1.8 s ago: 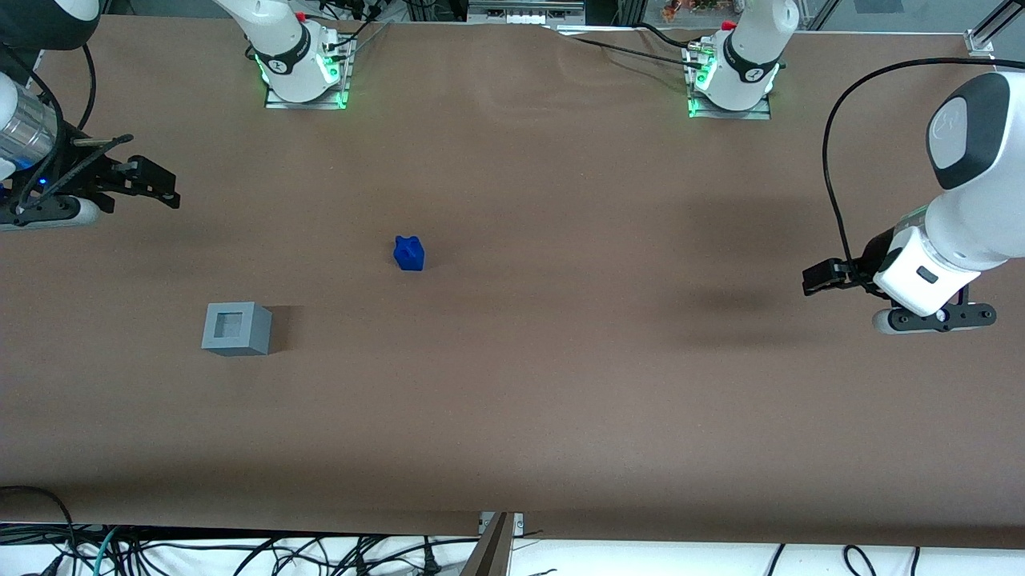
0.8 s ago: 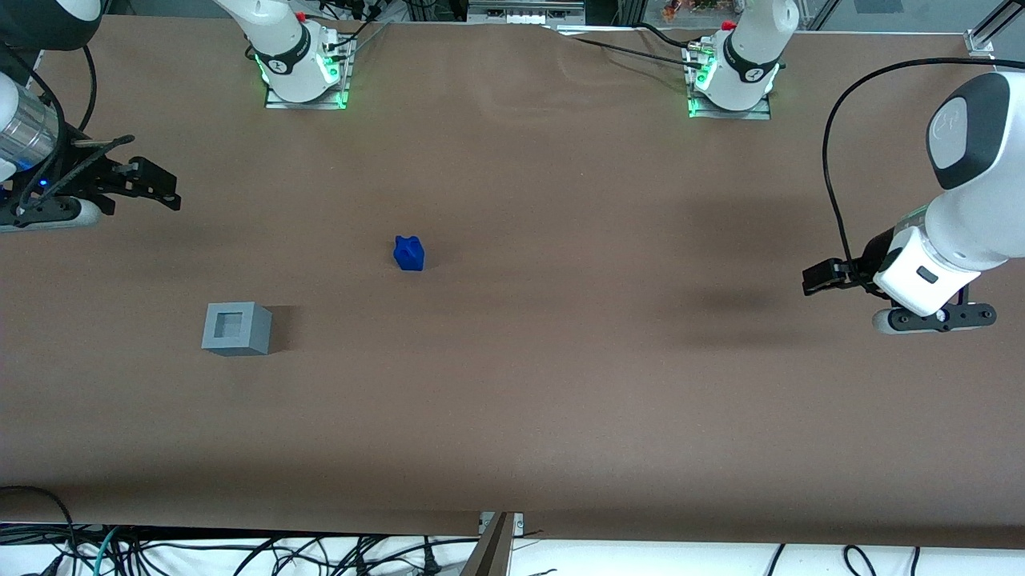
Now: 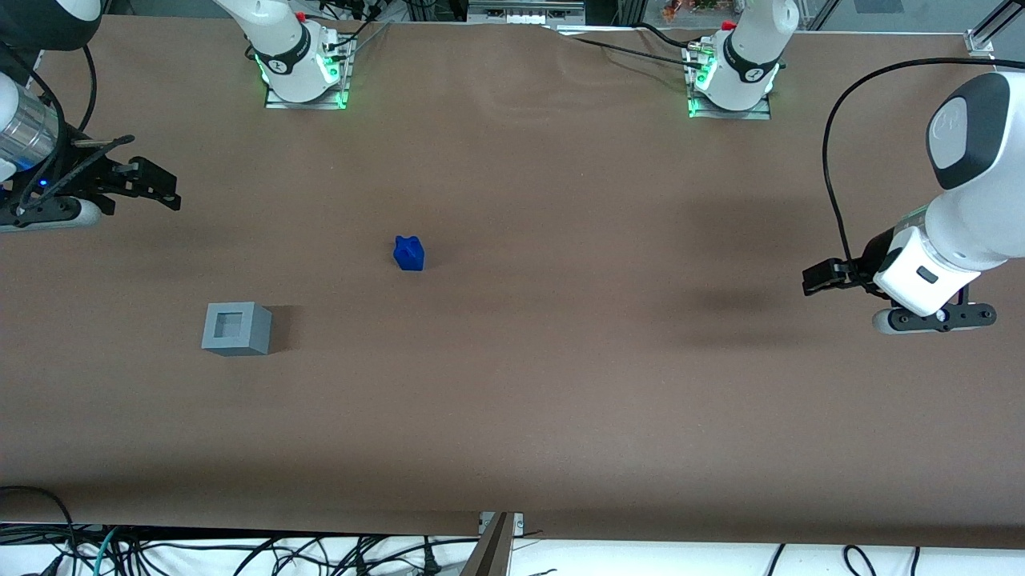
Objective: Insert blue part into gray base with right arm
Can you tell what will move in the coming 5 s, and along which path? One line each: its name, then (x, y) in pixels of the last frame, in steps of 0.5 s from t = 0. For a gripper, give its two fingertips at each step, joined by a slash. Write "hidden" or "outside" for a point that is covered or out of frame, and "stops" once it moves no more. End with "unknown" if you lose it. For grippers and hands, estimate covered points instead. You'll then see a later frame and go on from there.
blue plastic part: (408, 253) (408, 253) (408, 253) (408, 253) (408, 253) (408, 253) (401, 255) (364, 268) (326, 281) (267, 297) (214, 313)
gripper: (117, 211)/(176, 206) (117, 211)/(176, 206) (163, 210)/(221, 201) (276, 226)/(330, 224) (352, 233)/(400, 236) (382, 245)/(424, 247) (393, 249)/(433, 250) (399, 255)/(421, 255) (361, 259)/(385, 260) (241, 295)/(269, 295) (198, 311)/(224, 310)

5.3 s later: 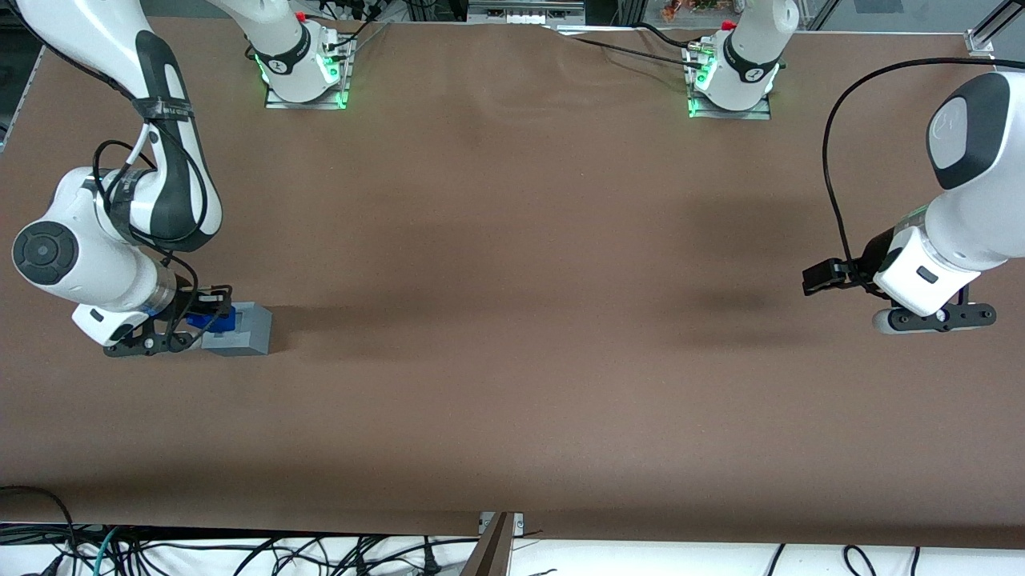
gripper: (199, 316)/(225, 314) (206, 316)/(232, 314) (205, 317)/(230, 314) (207, 317)/(232, 315) (207, 318)/(232, 316) (205, 321)/(231, 319) (204, 321)/(230, 320) (207, 321)/(232, 320) (208, 321)/(233, 320) (191, 324)/(238, 322) (143, 283)/(197, 279)

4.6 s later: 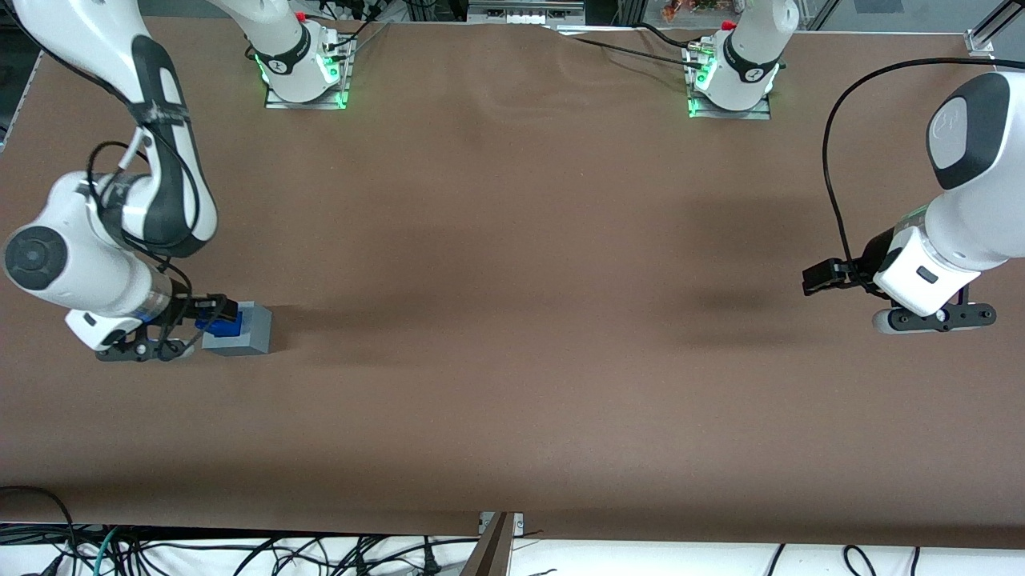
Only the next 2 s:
gripper: (184, 320)/(232, 317) (120, 265)/(178, 260) (99, 220)/(159, 213) stops

